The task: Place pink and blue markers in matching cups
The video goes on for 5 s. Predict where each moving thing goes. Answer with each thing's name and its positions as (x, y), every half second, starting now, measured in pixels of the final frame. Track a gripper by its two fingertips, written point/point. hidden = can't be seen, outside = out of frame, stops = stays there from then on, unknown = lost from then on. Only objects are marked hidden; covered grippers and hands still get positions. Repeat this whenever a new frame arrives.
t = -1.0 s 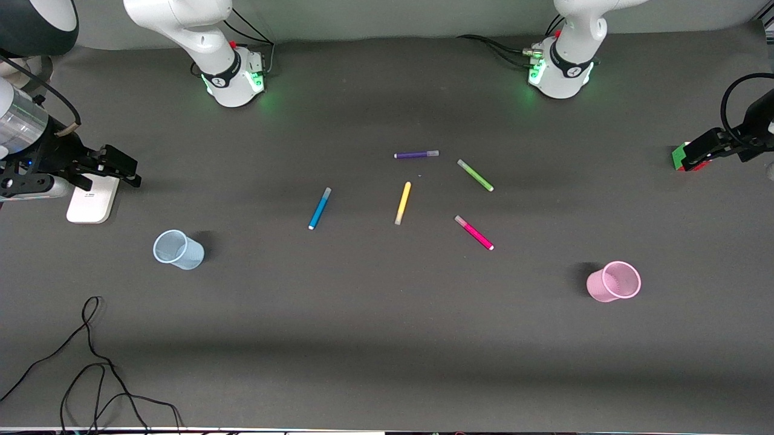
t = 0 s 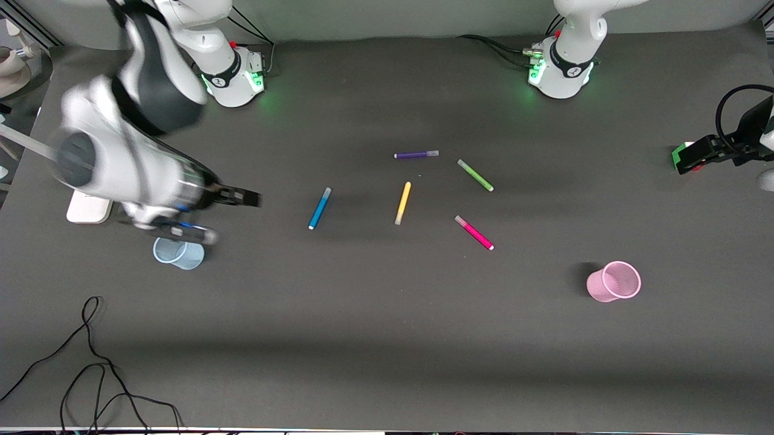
blue marker: (319, 208) (319, 208) (319, 208) (318, 208) (313, 209) (253, 210) (170, 227) (154, 245) (158, 251) (166, 251) (173, 253)
pink marker: (474, 233) (474, 233) (474, 233) (474, 233) (474, 233) (474, 233) (488, 237) (554, 241) (608, 256) (620, 267) (614, 270)
robot's left gripper: (681, 170)/(732, 162) (669, 187)/(718, 180) (574, 226)/(614, 213) (486, 231)/(518, 212) (461, 239)/(485, 218) (467, 237)/(480, 225) (485, 240)/(489, 236) (540, 245)/(544, 240) (613, 263)/(615, 258) (626, 270)/(626, 265) (619, 271)/(619, 267)
robot's right gripper: (215, 195)/(251, 199) (299, 215)/(329, 224) (301, 213)/(324, 221) (309, 217)/(320, 221) (308, 220)/(313, 222) (251, 220)/(257, 223) (154, 235)/(161, 236) (130, 259)/(137, 259) (152, 256)/(159, 256) (144, 254)/(166, 253) (123, 248)/(161, 244)

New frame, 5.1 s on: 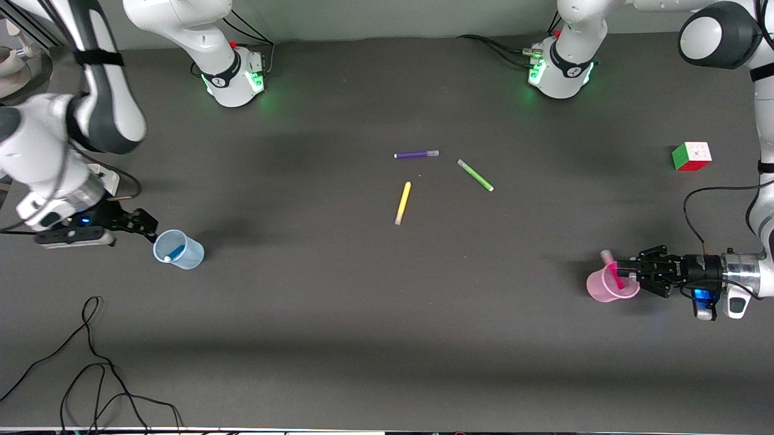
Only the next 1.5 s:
robot's left gripper: (618, 273)/(618, 265) (638, 284)/(639, 258) (670, 263)/(690, 241) (651, 219)/(693, 204)
robot's right gripper: (116, 244)/(154, 241) (90, 221)/(131, 217) (70, 195)/(114, 191) (65, 187)/(110, 182)

